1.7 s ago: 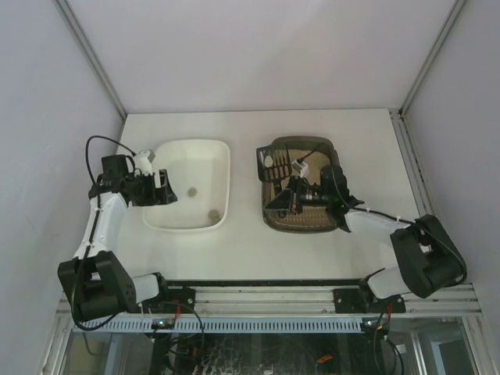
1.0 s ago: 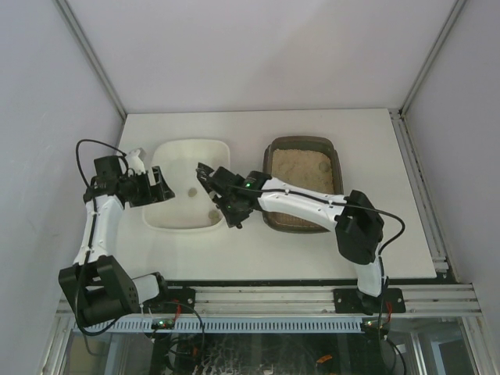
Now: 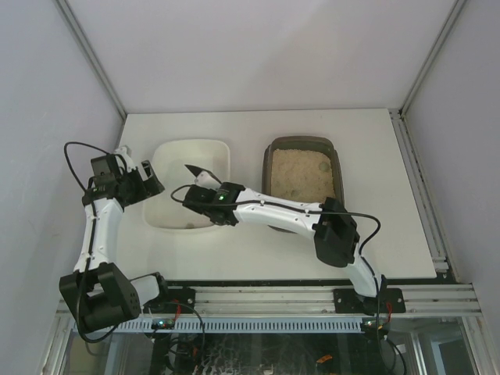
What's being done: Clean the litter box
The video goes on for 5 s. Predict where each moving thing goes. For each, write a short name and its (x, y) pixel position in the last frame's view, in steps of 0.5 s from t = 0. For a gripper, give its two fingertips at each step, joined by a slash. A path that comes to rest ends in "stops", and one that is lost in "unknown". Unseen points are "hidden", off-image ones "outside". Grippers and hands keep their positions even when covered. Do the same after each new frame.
black slotted litter scoop: (206, 193) (266, 186) (302, 180) hidden hidden hidden (311, 176) (313, 177) (314, 180) (312, 179) (308, 176)
small sandy litter clump: (324, 166) (324, 166) (324, 166) hidden hidden hidden hidden hidden hidden hidden (299, 172)
robot's left gripper: (139, 197)/(162, 188) (146, 185)/(168, 176) (153, 180)/(175, 173) (158, 178)/(179, 170) stops
robot's right gripper: (240, 208)/(242, 206) (294, 208)/(296, 208) (322, 210)/(325, 210) (326, 209)/(328, 209) (326, 204)/(328, 203) (317, 202)/(319, 203) (306, 203)/(309, 204) (309, 204)/(312, 204) (315, 208)/(318, 208) (308, 207)/(311, 208) (298, 202)/(301, 203)

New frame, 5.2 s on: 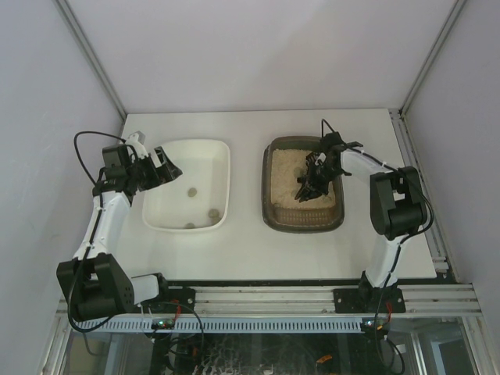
black slotted litter scoop: (307, 174) (304, 177) (307, 184) (305, 181) (301, 179) (298, 180) (301, 180) (305, 180) (300, 180) (262, 171) (222, 173)
small sandy litter clump: (299, 172) (295, 179) (297, 182) (294, 178) (291, 174) (287, 176) (292, 179) (297, 181) (294, 181) (256, 172) (226, 170)
robot's left gripper: (160, 179)/(181, 172) (160, 181)/(180, 173) (162, 185)/(182, 177) (153, 190)/(176, 184) (160, 192)/(186, 193) (154, 196)/(181, 198) (162, 197)/(187, 201) (165, 198)/(189, 202) (167, 198)/(190, 203) (174, 203)/(194, 209) (149, 201)/(168, 200)
robot's right gripper: (296, 201)/(298, 202) (293, 207)/(295, 208) (293, 216)/(294, 217) (295, 208)/(295, 209) (290, 202)/(290, 203) (289, 203)/(289, 204) (293, 204)/(292, 206) (291, 208)/(291, 209) (289, 208)/(289, 210) (256, 205)/(257, 205) (215, 210)/(217, 210)

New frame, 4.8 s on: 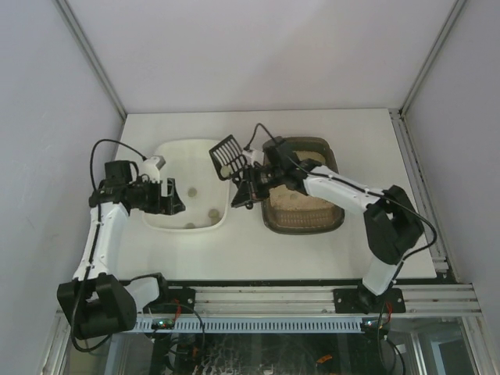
black slotted litter scoop: (232, 166) (206, 183) (189, 198) (202, 186) (286, 169) (318, 173) (316, 180) (310, 182) (304, 184) stops
small sandy litter clump: (226, 170) hidden hidden (166, 224) stops
small sandy litter clump: (293, 196) hidden (293, 196) hidden (293, 196) (293, 196) (293, 196) (292, 193) (291, 188) (291, 181) (293, 175)
robot's left gripper: (164, 205)/(184, 207) (144, 201)/(163, 199) (141, 199)/(161, 197) (141, 199)/(161, 197) (180, 161)/(201, 165) (227, 153)/(248, 153) (231, 158)/(252, 154) (233, 160)/(253, 155) (234, 160)/(254, 156) (232, 164)/(252, 161) (228, 166)/(248, 168)
robot's right gripper: (232, 206)/(233, 206) (217, 219)/(219, 218) (221, 210)/(223, 208) (226, 205)/(227, 203) (306, 184)/(309, 184) (304, 211)/(307, 212) (304, 217)/(306, 219) (291, 213)/(293, 215) (283, 211)/(285, 213) (292, 206)/(294, 207) (292, 212)/(294, 214)

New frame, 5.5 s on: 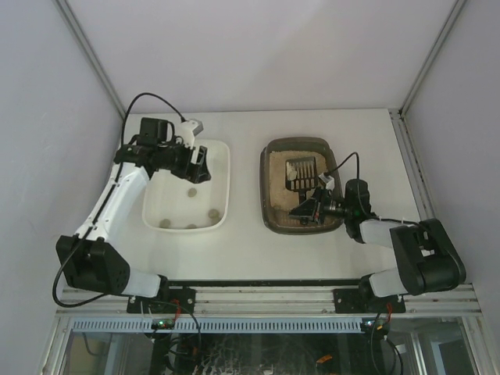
black slotted litter scoop: (302, 183) (304, 187) (304, 187) (287, 179) (253, 169) (205, 167) (215, 173) (310, 121) (361, 148) (386, 171) (386, 174)
small sandy litter clump: (291, 176) (294, 181) (310, 180) (293, 172) (252, 166) (204, 171) hidden (205, 226) stops
robot's left gripper: (192, 169)/(210, 177) (173, 188)/(192, 197) (170, 192)/(190, 201) (166, 190)/(187, 198) (145, 185)/(166, 185) (127, 186)/(149, 177) (121, 188)/(146, 177) (164, 166)/(189, 153) (239, 159)/(263, 148) (255, 164)/(274, 155) (261, 171)/(274, 169)
robot's right gripper: (289, 212)/(289, 213) (290, 216)/(290, 218) (293, 214)/(293, 215) (289, 216)/(289, 217) (246, 202)/(247, 202) (212, 202)/(214, 201) (230, 204)/(232, 203) (294, 158)/(297, 158) (334, 184)/(337, 185) (351, 203)/(353, 204) (350, 206)/(353, 208)

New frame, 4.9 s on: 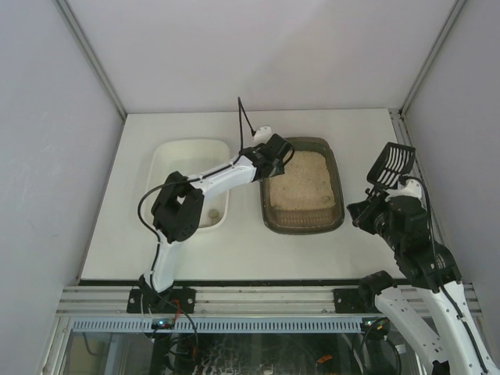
black slotted litter scoop: (386, 174) (384, 176) (392, 180) (407, 198) (424, 220) (435, 231) (439, 236) (437, 225) (428, 203) (419, 181) (371, 148)
brown litter box with sand: (302, 186) (302, 186) (297, 201) (291, 206) (284, 209) (285, 209) (288, 207) (291, 205) (296, 203) (301, 201) (302, 200)
small sandy litter clump: (205, 226) (205, 226) hidden hidden hidden hidden hidden hidden hidden (195, 225) (195, 225)
small sandy litter clump: (326, 199) (326, 199) hidden hidden hidden hidden hidden hidden hidden (308, 172) (308, 172)
robot's left gripper: (260, 171)/(275, 168) (266, 170)/(269, 171) (282, 167)/(285, 170) (304, 173)/(303, 177) (318, 198)/(314, 200) (325, 205)/(322, 206) (330, 206)/(327, 207) (331, 212)/(329, 213) (362, 214)/(337, 224) (338, 131)/(327, 161) (268, 106)/(281, 134)
robot's right gripper: (351, 206)/(353, 207) (350, 206)/(352, 208) (355, 207)/(357, 209) (367, 225)/(369, 227) (379, 242)/(381, 244) (384, 245)/(386, 247) (388, 247)/(389, 249) (392, 251)/(394, 253) (406, 248)/(407, 250) (386, 219)/(388, 221) (346, 179)/(348, 180)

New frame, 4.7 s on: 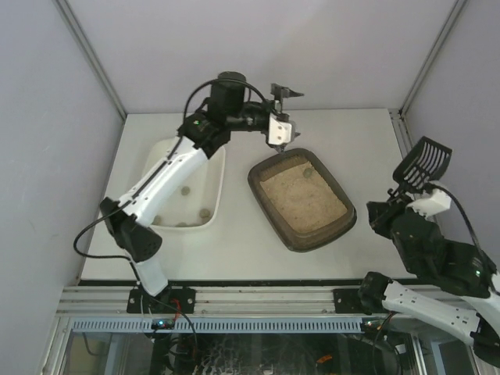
black slotted litter scoop: (416, 173) (352, 146) (306, 151) (293, 185) (289, 194) (279, 195) (259, 205) (253, 200) (267, 200) (275, 198) (284, 202)
brown litter box with sand: (302, 200) (302, 200) (302, 200) (302, 200) (302, 200) (301, 200) (283, 212) (274, 206) stops
small sandy litter clump: (308, 172) (308, 172) (308, 172) hidden hidden hidden hidden (245, 199) (258, 198) (263, 193) (270, 197)
robot's left gripper: (306, 99)/(303, 135) (238, 113)/(259, 132) (176, 129)/(202, 120) (183, 163)/(193, 150) (187, 172)/(192, 163) (188, 173)/(192, 164) (189, 172)/(192, 166) (200, 172)/(204, 166) (222, 181)/(232, 172) (219, 160)/(233, 154) (179, 154)/(194, 148)
robot's right gripper: (371, 203)/(374, 204) (327, 184)/(330, 185) (308, 186)/(311, 186) (304, 220)/(307, 219) (301, 227)/(303, 227) (291, 231)/(293, 231) (270, 242)/(272, 242) (253, 227)/(255, 229) (263, 227)/(264, 228) (269, 230)/(270, 231) (273, 238)/(274, 239)

